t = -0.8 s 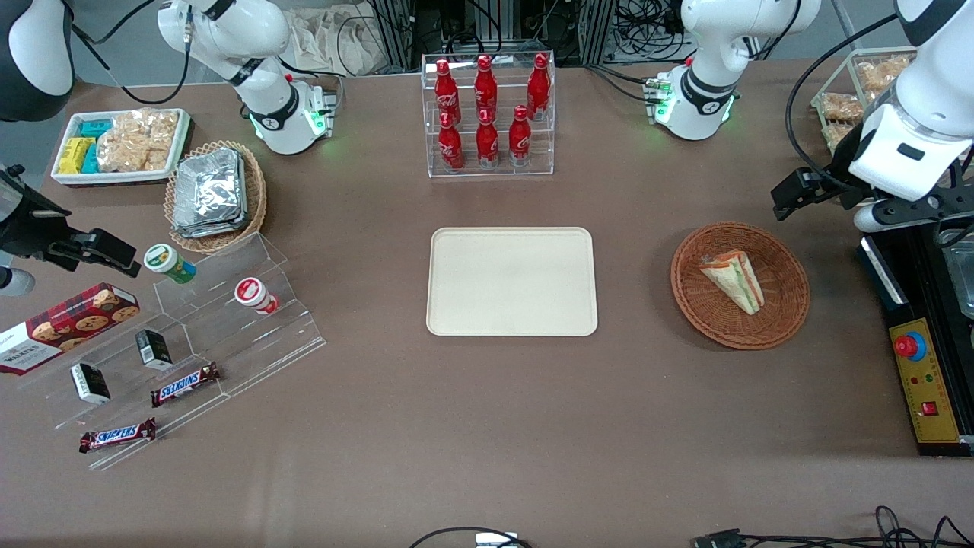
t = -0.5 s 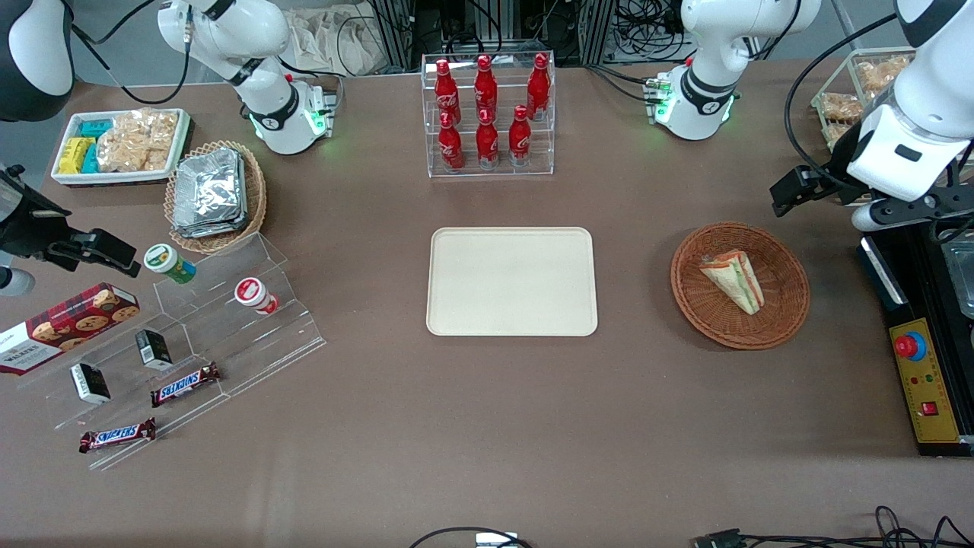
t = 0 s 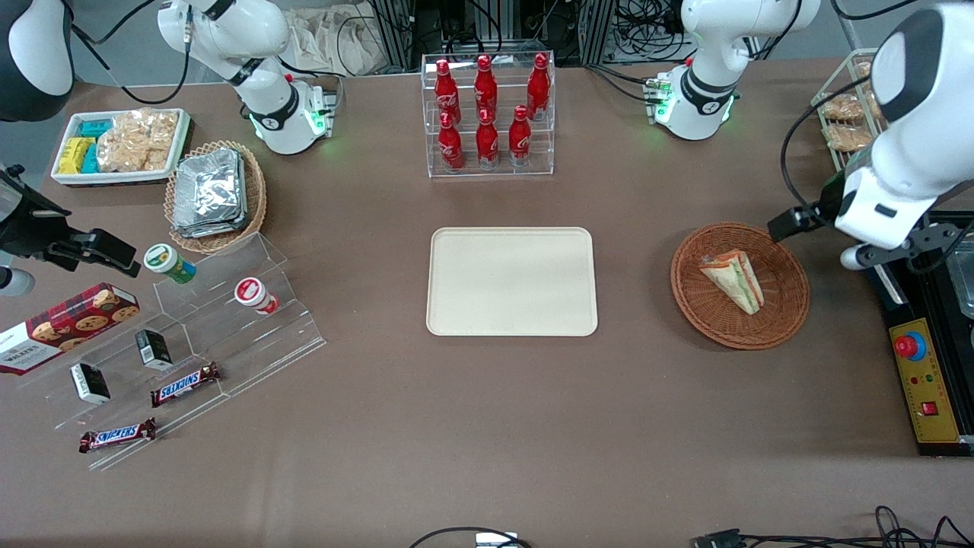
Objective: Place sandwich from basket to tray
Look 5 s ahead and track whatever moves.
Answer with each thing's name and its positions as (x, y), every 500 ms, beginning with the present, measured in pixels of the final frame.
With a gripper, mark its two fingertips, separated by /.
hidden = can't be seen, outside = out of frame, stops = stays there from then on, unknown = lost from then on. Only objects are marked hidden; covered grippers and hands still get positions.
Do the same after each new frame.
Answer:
wrapped triangular sandwich: (735, 280) (735, 280) (737, 281) (739, 281) (741, 282) (772, 242) (702, 215) (606, 248) (578, 289) (568, 288) (566, 288)
gripper: (774, 238)/(827, 222) (731, 269)/(768, 249) (711, 271)/(746, 254) (716, 272)/(747, 258) (731, 269)/(744, 264) (789, 222)/(799, 218) (695, 189)/(708, 186) (581, 226)/(590, 224) (572, 269)/(580, 269) (561, 273)/(568, 274) (556, 271)/(588, 272)

